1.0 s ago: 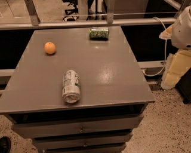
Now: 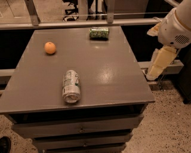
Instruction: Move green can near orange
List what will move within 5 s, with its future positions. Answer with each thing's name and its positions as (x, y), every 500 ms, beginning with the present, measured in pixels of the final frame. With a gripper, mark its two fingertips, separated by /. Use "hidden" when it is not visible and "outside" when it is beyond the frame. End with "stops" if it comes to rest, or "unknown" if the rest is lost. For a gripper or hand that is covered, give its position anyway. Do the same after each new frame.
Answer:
green can: (99, 33) (99, 33) (99, 33) (99, 33) (99, 33) (99, 33) (99, 33) (99, 33) (99, 33) (94, 33) (92, 33)
robot gripper: (150, 78)/(148, 33) (135, 67)/(137, 27) (127, 60)/(131, 23) (119, 56)/(127, 22) (108, 46)/(120, 19) (99, 41)/(113, 19) (93, 40)/(107, 21) (93, 41)/(105, 24) (93, 42)/(103, 27) (95, 39)/(98, 30) (94, 38)/(96, 29)

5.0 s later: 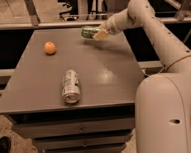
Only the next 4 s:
green can: (92, 33) (80, 40) (73, 43) (68, 45) (66, 46) (66, 47) stops
robot gripper: (94, 38)/(96, 29) (84, 45)/(85, 34) (78, 48)/(78, 37) (72, 50)/(73, 38) (70, 51)/(71, 39) (70, 52)/(71, 39) (76, 51)/(77, 36) (85, 50)/(87, 31) (93, 49)/(98, 25)

